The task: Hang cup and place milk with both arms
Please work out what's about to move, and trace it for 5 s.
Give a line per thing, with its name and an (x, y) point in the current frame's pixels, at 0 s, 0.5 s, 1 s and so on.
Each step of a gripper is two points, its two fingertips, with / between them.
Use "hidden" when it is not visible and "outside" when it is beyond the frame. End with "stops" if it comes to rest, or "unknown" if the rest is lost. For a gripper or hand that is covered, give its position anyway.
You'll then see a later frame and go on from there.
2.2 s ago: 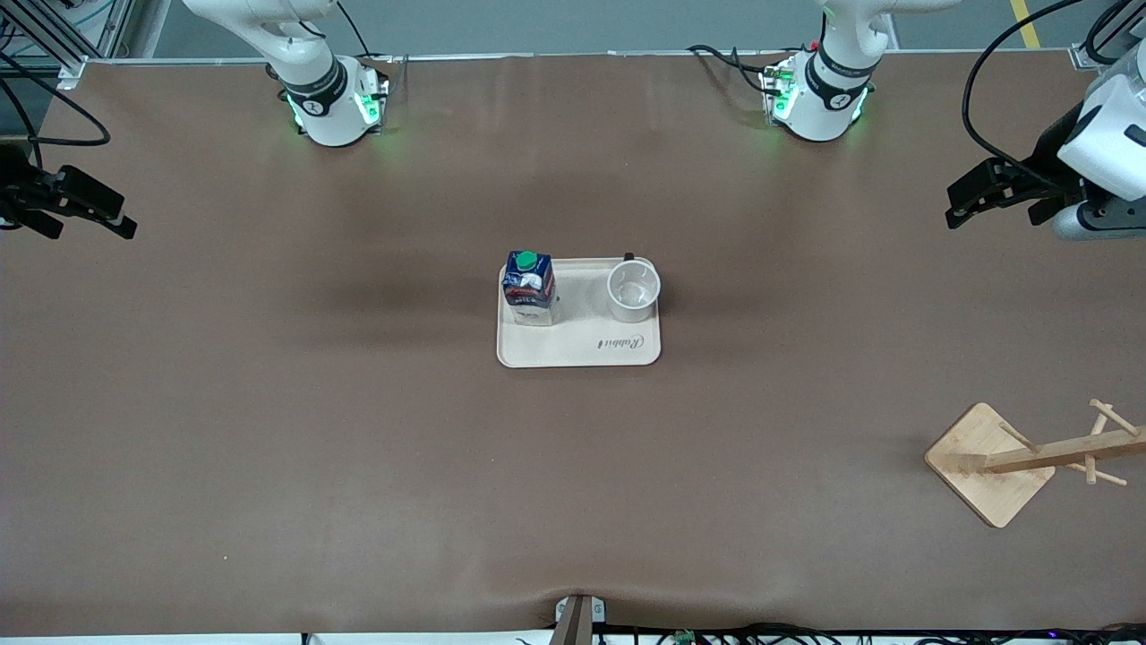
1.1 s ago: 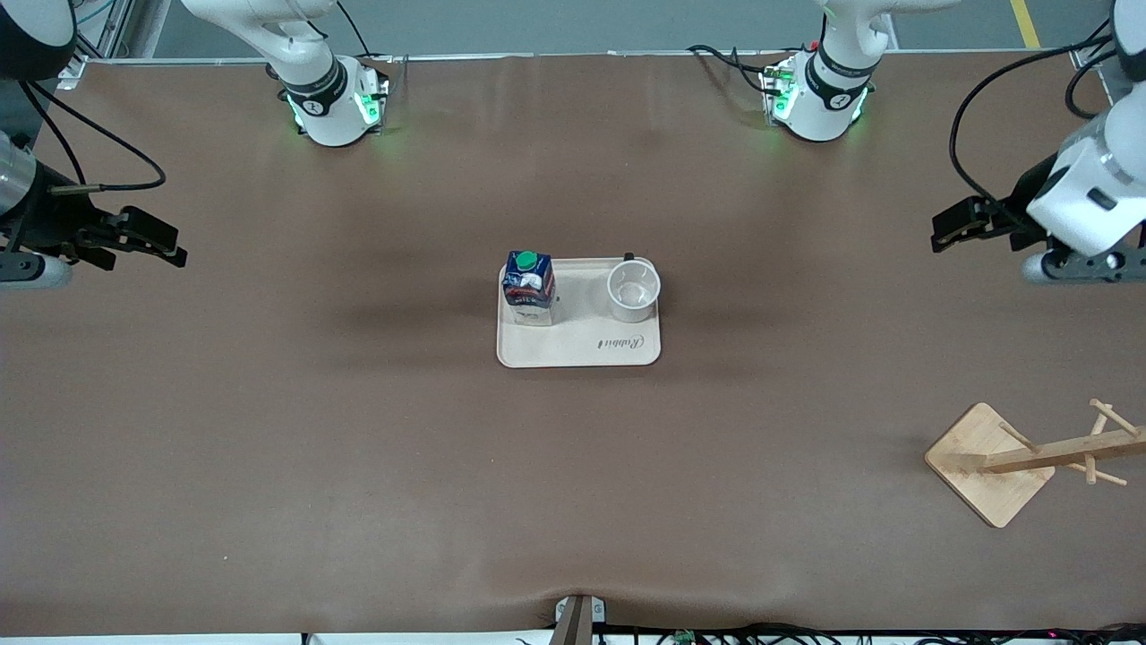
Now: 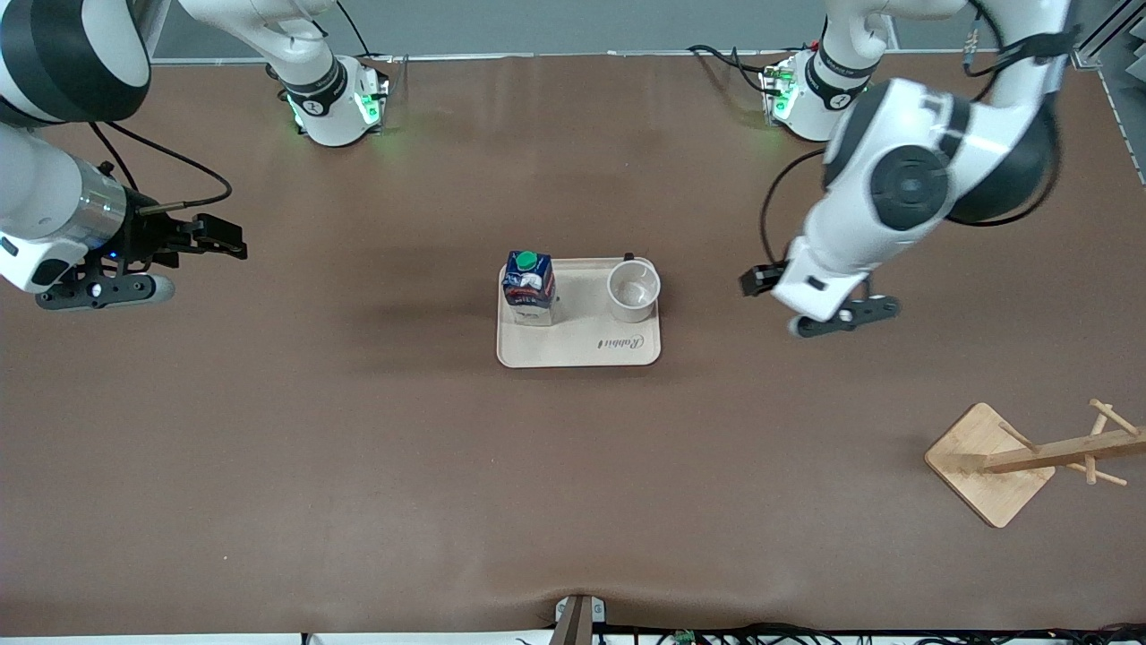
white cup with black handle: (632, 290) (632, 290) (632, 290) (631, 291) (630, 292) (623, 292) (644, 296) (697, 310) (792, 325) (890, 341) (949, 366)
robot's left gripper: (756, 289)/(814, 275) (678, 288)/(725, 269) (654, 280)/(699, 262) (639, 276)/(682, 259) (637, 281)/(654, 273) (641, 283)/(643, 282) (650, 285)/(652, 284) (721, 305)/(724, 304) (832, 329)/(836, 328) (916, 347)/(920, 347) (997, 382)/(1002, 382)
robot's right gripper: (179, 260)/(242, 252) (156, 268)/(218, 264) (137, 263)/(200, 262) (124, 278)/(190, 275) (99, 277)/(170, 273) (92, 263)/(164, 259) (164, 281)/(227, 274) (271, 272)/(329, 266) (385, 256)/(442, 258) (468, 261)/(523, 264) (492, 269)/(546, 272)

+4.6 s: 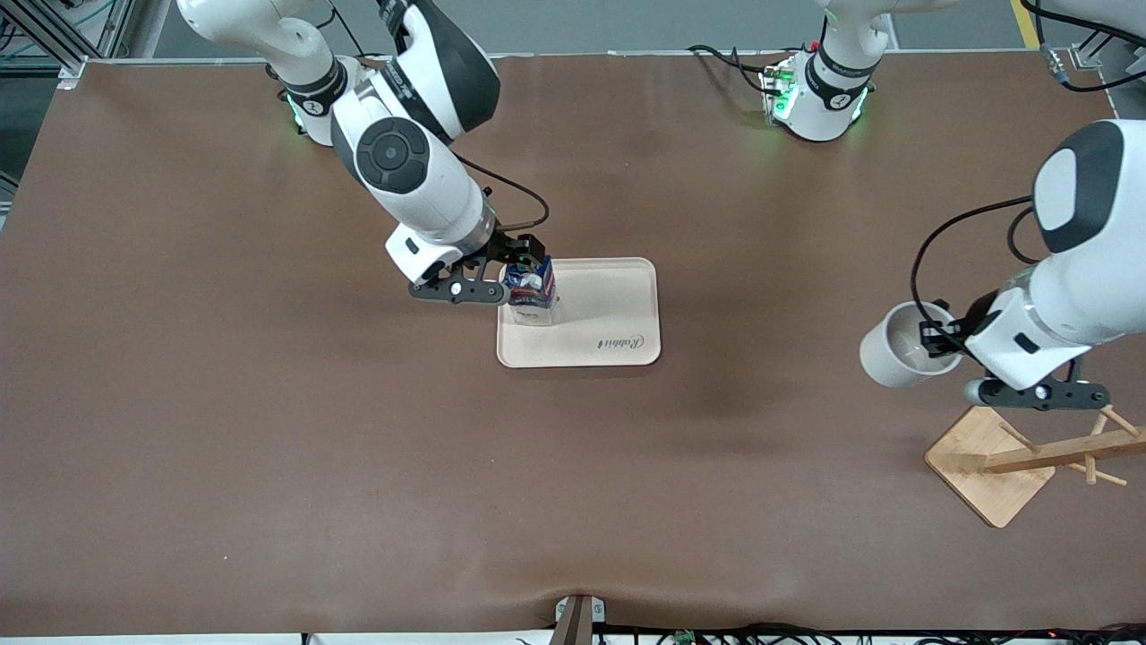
blue and white milk carton: (528, 288) (528, 288) (528, 288) (530, 289) (532, 290) (519, 291) (483, 293) (399, 306) (298, 311) (243, 309) (238, 313)
white cup with black handle: (908, 344) (959, 371) (1009, 399) (1037, 413) (1063, 421) (1081, 431) (1088, 441) (1091, 450) (1084, 451) (1070, 439) (1063, 427)
robot's left gripper: (930, 350)/(933, 350) (1009, 390)/(1013, 390) (1043, 409)/(1048, 410) (1065, 426)/(1070, 426) (1099, 437)/(1103, 438) (1116, 436)/(1121, 436) (1121, 453)/(1125, 453) (1124, 464)/(1129, 465) (1120, 467)/(1124, 468) (1078, 468)/(1118, 474) (1050, 464)/(1127, 478)
robot's right gripper: (474, 263)/(529, 266) (493, 269)/(547, 272) (502, 274)/(554, 278) (500, 280)/(550, 285) (509, 281)/(542, 286) (515, 283)/(546, 289) (464, 286)/(496, 293) (382, 298)/(414, 306) (247, 312)/(278, 317) (194, 303)/(226, 307) (198, 312)/(228, 315)

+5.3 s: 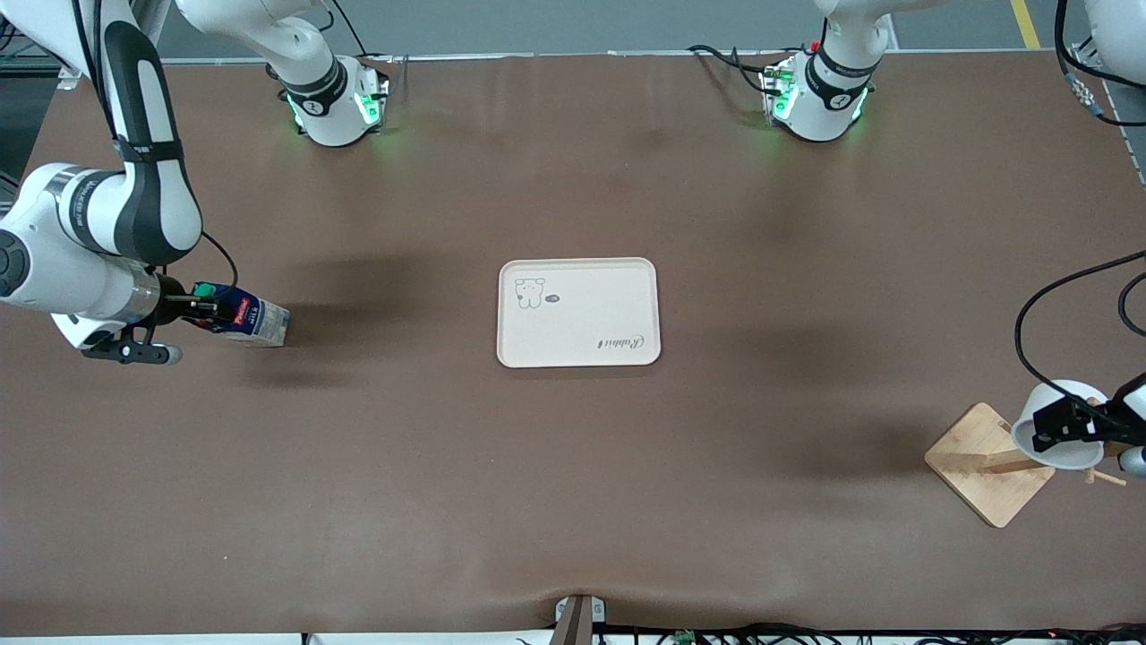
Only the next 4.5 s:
robot's left gripper: (1038, 445)/(1117, 463) (1045, 395)/(1127, 413) (1046, 334)/(1123, 340) (983, 287)/(1052, 281) (948, 264)/(1015, 254) (949, 264)/(1016, 255) (955, 261)/(1026, 259) (963, 231)/(1039, 231) (951, 219)/(1027, 219) (954, 220)/(1029, 218)
robot's right gripper: (199, 312)/(229, 315) (195, 309)/(245, 312) (189, 307)/(241, 309) (188, 310)/(241, 311) (135, 317)/(197, 314) (87, 297)/(155, 286) (39, 203)/(110, 199) (74, 181)/(143, 179) (78, 185)/(149, 186) (76, 187)/(147, 188)

